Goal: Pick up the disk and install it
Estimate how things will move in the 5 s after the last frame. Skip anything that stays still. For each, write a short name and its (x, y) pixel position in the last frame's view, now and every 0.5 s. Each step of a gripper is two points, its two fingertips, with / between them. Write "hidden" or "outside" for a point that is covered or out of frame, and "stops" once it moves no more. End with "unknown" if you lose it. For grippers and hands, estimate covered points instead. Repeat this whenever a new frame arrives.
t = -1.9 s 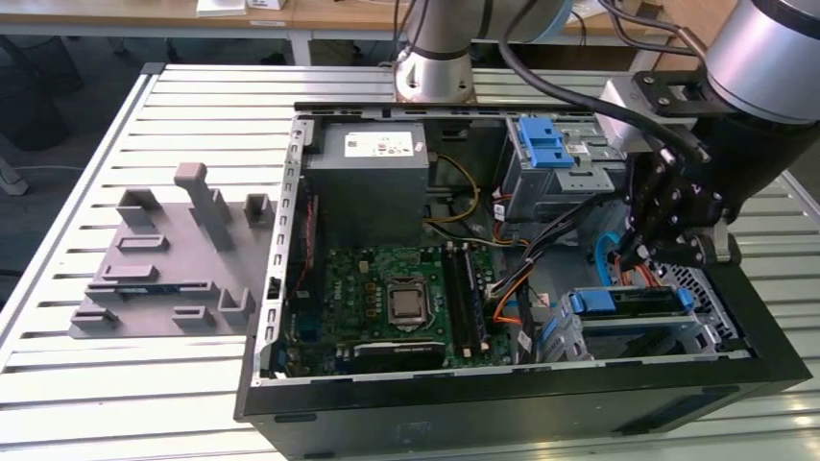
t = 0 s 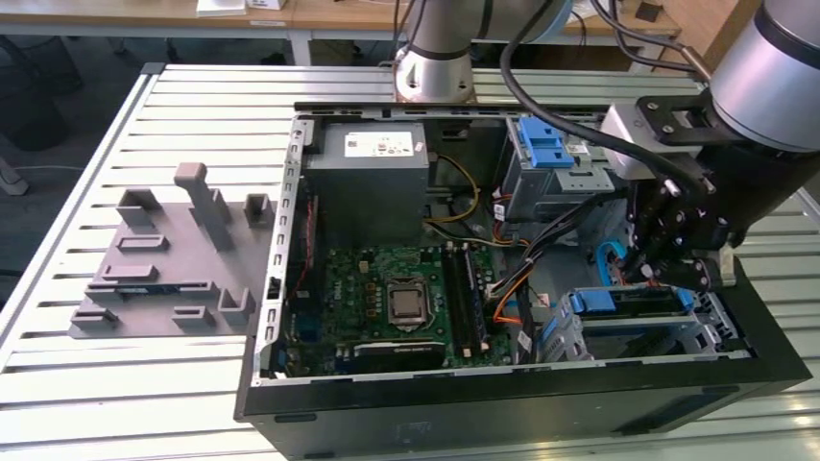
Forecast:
gripper: (627, 271)/(630, 277) (628, 272)/(631, 278) (629, 276)/(631, 282) (629, 280)/(632, 286) (629, 281)/(632, 287) stops

